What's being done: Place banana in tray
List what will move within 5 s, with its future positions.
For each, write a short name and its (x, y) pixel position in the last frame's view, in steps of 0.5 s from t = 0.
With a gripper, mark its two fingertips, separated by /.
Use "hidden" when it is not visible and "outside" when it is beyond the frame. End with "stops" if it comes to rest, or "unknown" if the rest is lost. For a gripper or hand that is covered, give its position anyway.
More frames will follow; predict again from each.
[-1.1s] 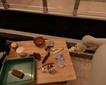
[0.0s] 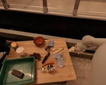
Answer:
robot's right gripper: (70, 51)/(79, 52) (70, 51)/(79, 52) (68, 50)/(78, 51) (59, 49)/(67, 49) (53, 45)/(62, 45) (53, 45)/(62, 45) (55, 46)/(64, 47) (55, 47)/(63, 48) (55, 49)/(63, 50) (58, 50)/(60, 50) (58, 49)/(59, 49)

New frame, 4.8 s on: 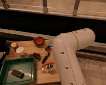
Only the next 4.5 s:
half-peeled banana: hidden hidden (49, 45) (46, 48) (42, 50) (37, 53) (26, 60) (18, 65) (21, 63) (24, 67)
robot's right gripper: (58, 50)/(59, 50) (57, 47)/(57, 47) (53, 46)/(53, 45) (44, 50)/(45, 49) (43, 50)/(44, 50) (41, 51)/(41, 51) (30, 59)/(30, 58) (20, 64)/(22, 61) (22, 64)/(28, 57) (23, 64)/(28, 58)

